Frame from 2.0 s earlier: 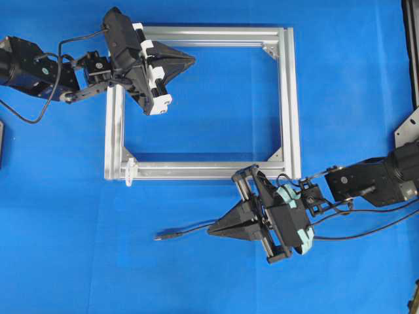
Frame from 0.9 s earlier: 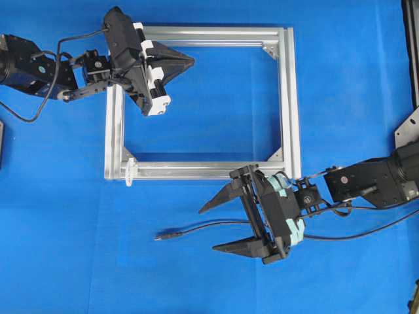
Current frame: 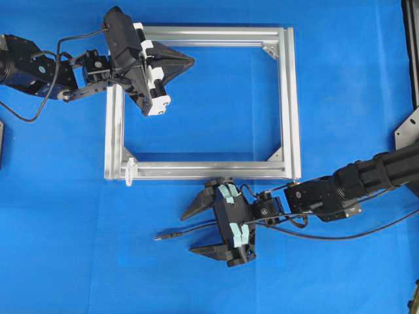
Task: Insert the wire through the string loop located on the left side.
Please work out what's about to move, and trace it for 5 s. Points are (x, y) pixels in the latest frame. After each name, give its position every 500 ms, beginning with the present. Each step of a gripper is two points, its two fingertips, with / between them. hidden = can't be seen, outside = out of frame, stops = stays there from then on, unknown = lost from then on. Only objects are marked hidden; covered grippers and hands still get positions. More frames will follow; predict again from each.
black wire with plug: (288, 234) (288, 233) (288, 232) (288, 232) (288, 232) (288, 232) (288, 232) (288, 231) (291, 203) (291, 194) (281, 196)
robot's right gripper: (191, 256)/(184, 217) (187, 236)/(186, 234) (188, 235)/(188, 234) (188, 234)/(188, 234) (189, 234)/(189, 233) (189, 234)/(189, 233) (189, 234)/(189, 233) (189, 234)/(189, 233) (196, 181)/(196, 181) (195, 169)/(195, 169) (170, 173)/(170, 173)

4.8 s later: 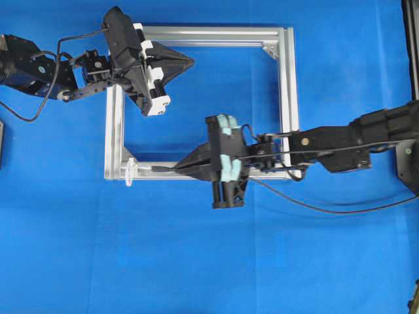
black wire with plug: (283, 195) (276, 199) (275, 200) (275, 200) (275, 200) (275, 200) (273, 199) (264, 198) (259, 199) stops
robot's left gripper: (194, 60)/(195, 63) (193, 60)/(194, 63) (193, 60)/(194, 63) (193, 60)/(194, 63) (193, 60)/(194, 63) (193, 60)/(194, 63) (193, 61)/(194, 64) (192, 61)/(193, 64) (192, 61)/(193, 64) (170, 61)/(171, 64) (113, 71)/(114, 74)
robot's right gripper: (177, 172)/(177, 172) (164, 174)/(164, 173) (163, 174)/(163, 174) (163, 174)/(163, 174) (163, 174)/(163, 174) (163, 174)/(163, 174) (162, 174)/(162, 174) (142, 173)/(142, 172) (131, 173)/(132, 172) stops

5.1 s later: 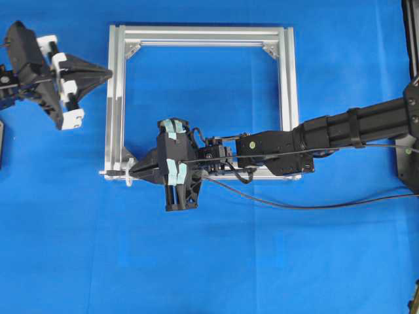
robot's left gripper: (110, 72)/(111, 74) (109, 97)/(110, 100) (104, 167)/(103, 170) (104, 167)/(101, 181) (107, 154)/(97, 198) (118, 160)/(109, 201) (120, 161)/(111, 202) (121, 163)/(112, 201) (119, 173)/(118, 180) stops
robot's right gripper: (132, 173)/(132, 172) (132, 173)/(132, 172) (132, 173)/(132, 172) (132, 173)/(132, 172) (132, 172)/(132, 172) (132, 172)/(132, 172) (132, 172)/(132, 172) (132, 172)/(132, 172) (132, 173)/(132, 173) (131, 185)/(132, 159) (132, 194)/(133, 152)

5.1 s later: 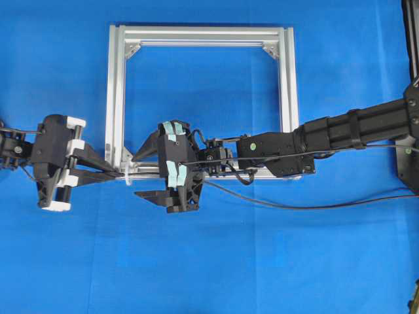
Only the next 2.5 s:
black wire with plug: (257, 201) (240, 203) (224, 200) (221, 199) (229, 199) (230, 199)
robot's left gripper: (114, 172)/(113, 179) (81, 171)/(80, 177) (49, 164)/(47, 171) (41, 160)/(39, 167) (44, 149)/(35, 178) (45, 145)/(34, 183)

